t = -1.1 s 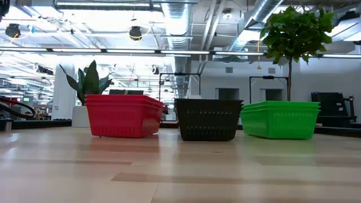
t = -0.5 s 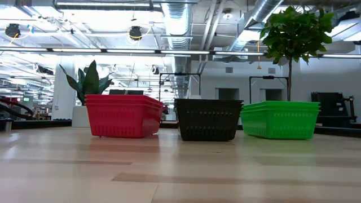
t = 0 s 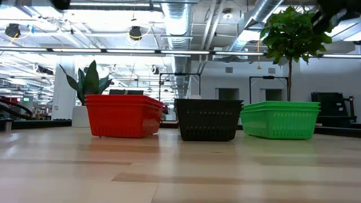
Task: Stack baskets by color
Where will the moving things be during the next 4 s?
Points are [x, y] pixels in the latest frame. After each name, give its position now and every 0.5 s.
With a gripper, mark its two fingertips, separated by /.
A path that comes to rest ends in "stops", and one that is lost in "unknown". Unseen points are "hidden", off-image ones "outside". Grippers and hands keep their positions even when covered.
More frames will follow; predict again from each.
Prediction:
left gripper: outside [86, 27]/[74, 6] [89, 39]/[79, 21] stops
right gripper: outside [298, 19]/[310, 3] [296, 27]/[312, 12] [295, 35]/[311, 22] [294, 40]/[311, 28] stops

